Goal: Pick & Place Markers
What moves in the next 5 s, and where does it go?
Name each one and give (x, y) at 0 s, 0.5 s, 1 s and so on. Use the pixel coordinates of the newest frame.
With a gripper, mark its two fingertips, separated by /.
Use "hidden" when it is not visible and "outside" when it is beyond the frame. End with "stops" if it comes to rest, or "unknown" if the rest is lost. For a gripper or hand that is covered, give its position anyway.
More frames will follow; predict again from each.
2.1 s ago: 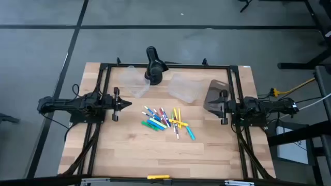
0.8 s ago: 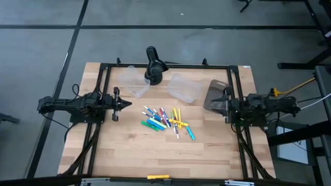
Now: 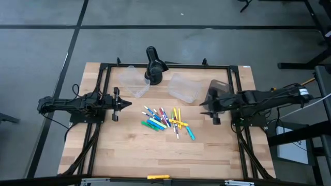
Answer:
thick yellow marker: (178, 122) (178, 122) (178, 122) (178, 122) (178, 122) (178, 122) (178, 123) (177, 122) (173, 119) (171, 109) (174, 99)
robot's right gripper: (200, 112)/(200, 105) (188, 118)/(188, 111) (182, 124)/(182, 117) (177, 126)/(177, 120) (179, 123)/(180, 116) (178, 124)/(179, 118) (179, 123)/(179, 121) (178, 123)/(179, 121) (173, 119)/(174, 117) (173, 112)/(174, 109) (175, 100)/(176, 98)

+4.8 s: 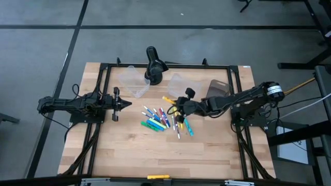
thick yellow marker: (171, 102) (179, 94) (184, 85) (188, 81) (187, 77) (186, 78) (187, 80) (188, 82) (188, 85) (188, 86) (188, 87)
robot's right gripper: (173, 103)/(174, 101) (181, 95)/(182, 93) (186, 86)/(188, 84) (189, 81)/(190, 80) (187, 78)/(188, 77) (185, 81)/(187, 80) (189, 84)/(190, 82) (188, 85)/(189, 83) (188, 87)/(189, 85) stops

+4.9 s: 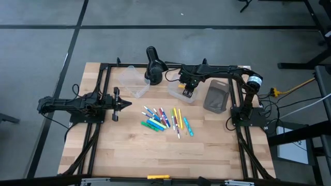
robot's right gripper: (188, 89)/(189, 86) (187, 87)/(188, 85) (184, 87)/(185, 85) (180, 99)/(181, 97) (180, 114)/(181, 112) (185, 122)/(186, 120) (185, 125)/(186, 123) (187, 126)/(188, 125) (186, 127)/(187, 125) (183, 129)/(187, 124) (177, 123)/(180, 119)

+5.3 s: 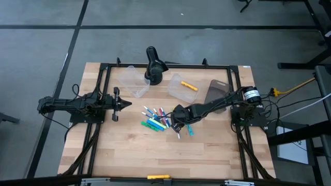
robot's right gripper: (178, 121)/(181, 118) (180, 124)/(183, 121) (181, 125)/(184, 123) (184, 125)/(184, 124) (183, 123)/(184, 122) (183, 118)/(183, 117) (189, 112)/(189, 111) (193, 109)/(193, 108) (192, 116)/(191, 111) (193, 112)/(192, 108) (194, 112)/(193, 107)

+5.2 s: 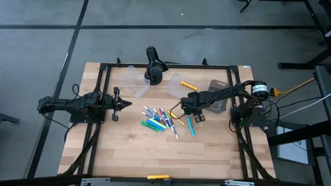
thin yellow marker: (176, 118) (176, 118) (176, 117) (166, 108) (148, 93) stops
robot's left gripper: (132, 103)/(132, 104) (132, 103)/(132, 104) (132, 103)/(132, 104) (132, 103)/(132, 104) (132, 103)/(132, 104) (132, 103)/(132, 104) (132, 103)/(132, 104) (131, 102)/(131, 103) (131, 103)/(131, 103) (140, 105)/(139, 108) (147, 101)/(148, 105)
robot's right gripper: (194, 113)/(193, 109) (193, 112)/(193, 111) (188, 115)/(188, 114) (183, 118)/(183, 118) (182, 117)/(182, 116) (172, 113)/(172, 112) (171, 113)/(171, 112) (175, 115)/(175, 114) (183, 118)/(183, 117) (189, 118)/(189, 117) (190, 117)/(190, 116)

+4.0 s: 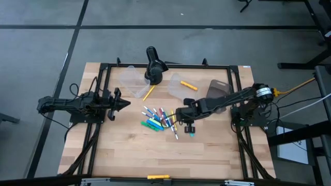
thin yellow marker: (149, 93) (149, 93) (149, 93) (149, 93) (149, 93) (148, 93) (148, 93) (148, 95) (151, 97) (155, 98) (159, 100)
clear plastic container: (134, 82) (133, 80) (132, 78) (131, 76) stops
robot's left gripper: (131, 103)/(131, 103) (140, 105)/(139, 108) (147, 101)/(148, 105) (137, 89)/(140, 91) (144, 94)/(146, 97) (147, 95)/(149, 98) (146, 96)/(149, 99) (146, 98)/(147, 99) (147, 99)/(147, 99) (147, 99)/(147, 100) (153, 103)/(154, 103)
robot's right gripper: (183, 118)/(183, 117) (189, 118)/(189, 117) (190, 117)/(190, 116) (189, 117)/(189, 116) (187, 117)/(187, 116) (185, 118)/(185, 116) (185, 118)/(185, 117) (185, 118)/(185, 117) (178, 115)/(178, 114) (172, 107)/(172, 107) (163, 106)/(164, 101)

